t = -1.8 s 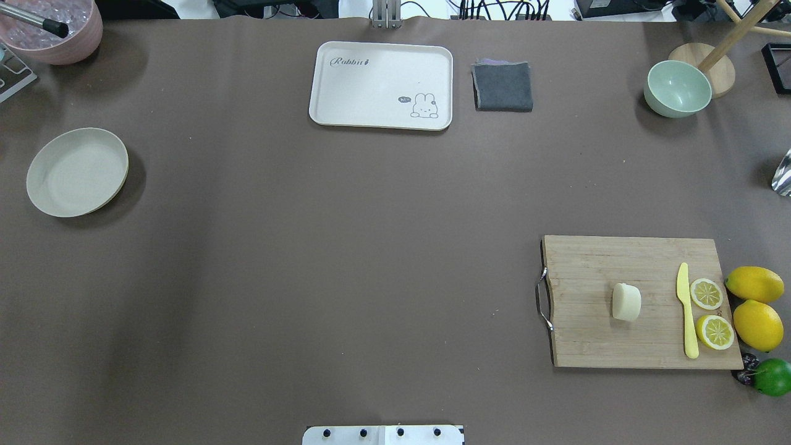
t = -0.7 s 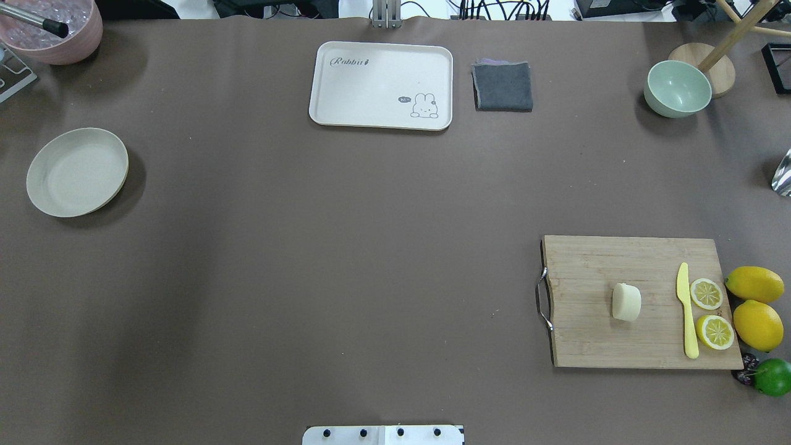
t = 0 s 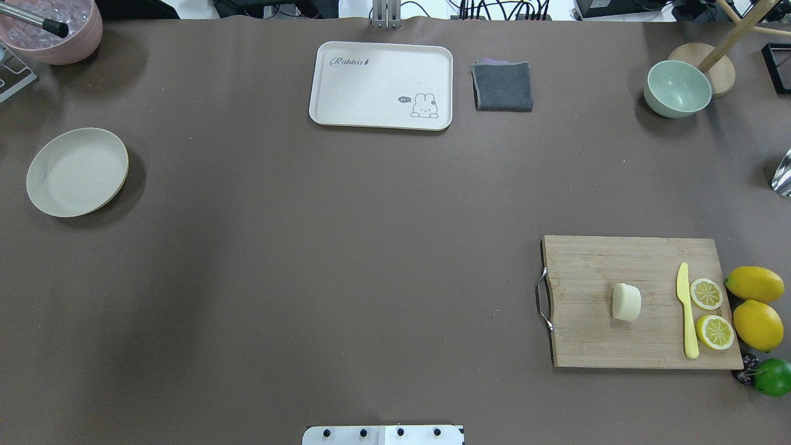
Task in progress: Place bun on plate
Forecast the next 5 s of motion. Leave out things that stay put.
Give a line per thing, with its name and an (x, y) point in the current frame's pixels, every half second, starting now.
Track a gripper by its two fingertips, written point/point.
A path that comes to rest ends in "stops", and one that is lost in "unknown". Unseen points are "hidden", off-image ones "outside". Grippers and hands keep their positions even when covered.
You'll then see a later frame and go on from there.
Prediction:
round cream plate: (78, 172) (78, 172) (78, 172) (78, 172) (78, 172) (78, 172) (78, 172) (78, 172) (90, 161) (137, 135) (215, 134)
robot's left gripper: outside outside outside outside (1, 163)/(36, 171) (39, 171)/(72, 177) (44, 178)/(69, 182) (49, 178)/(68, 181) (63, 174)/(65, 174) (97, 133)/(99, 133) (201, 142)/(202, 141)
robot's right gripper: outside outside outside outside (759, 168)/outside stops

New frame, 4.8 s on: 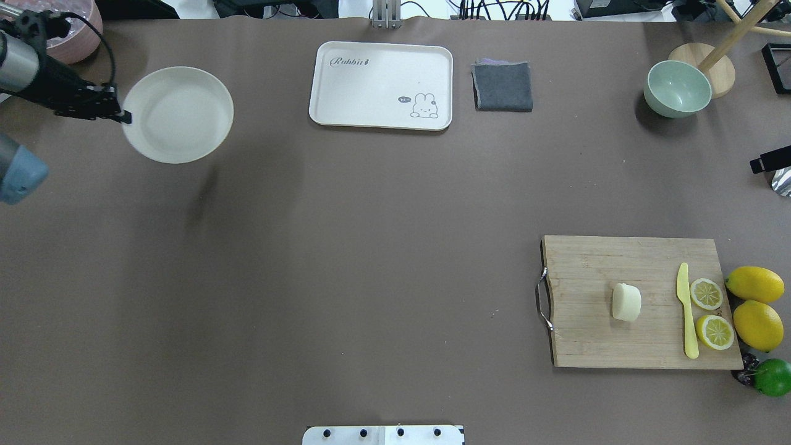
round cream plate: (178, 115) (266, 160) (354, 206) (402, 235) stops
robot's left gripper: (146, 128)/(147, 128) (266, 172)/(267, 172) (338, 221)/(339, 220) (353, 250)/(364, 246) (321, 225)/(358, 213) (199, 151)/(245, 146) (38, 119)/(86, 126) (18, 119)/(65, 127) stops
robot's right gripper: (756, 167)/outside (755, 165)/outside (754, 165)/outside (754, 165)/outside (731, 164)/(784, 156) (656, 184)/(707, 183) (605, 233)/(656, 233) (613, 281)/(662, 285) (611, 296)/(658, 301) (607, 305)/(641, 308) (610, 307)/(630, 309)

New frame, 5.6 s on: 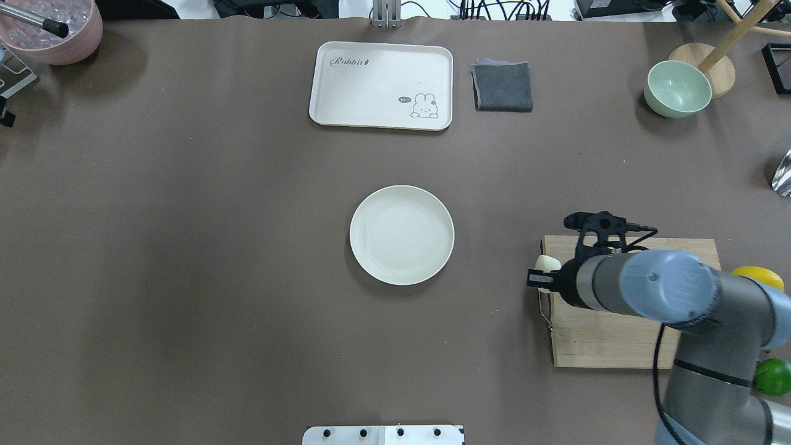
white bun: (549, 273) (450, 246) (409, 242) (389, 241) stops
robot's left gripper: outside/(40, 131) outside/(10, 141) outside/(7, 146) outside/(8, 147) outside outside outside stops
robot's right gripper: (544, 281)/(550, 282) (447, 251)/(453, 252) (390, 235)/(408, 237) (373, 229)/(416, 234) (382, 205)/(427, 210) (424, 167)/(471, 168) (567, 112)/(620, 99) (764, 129)/outside outside outside outside

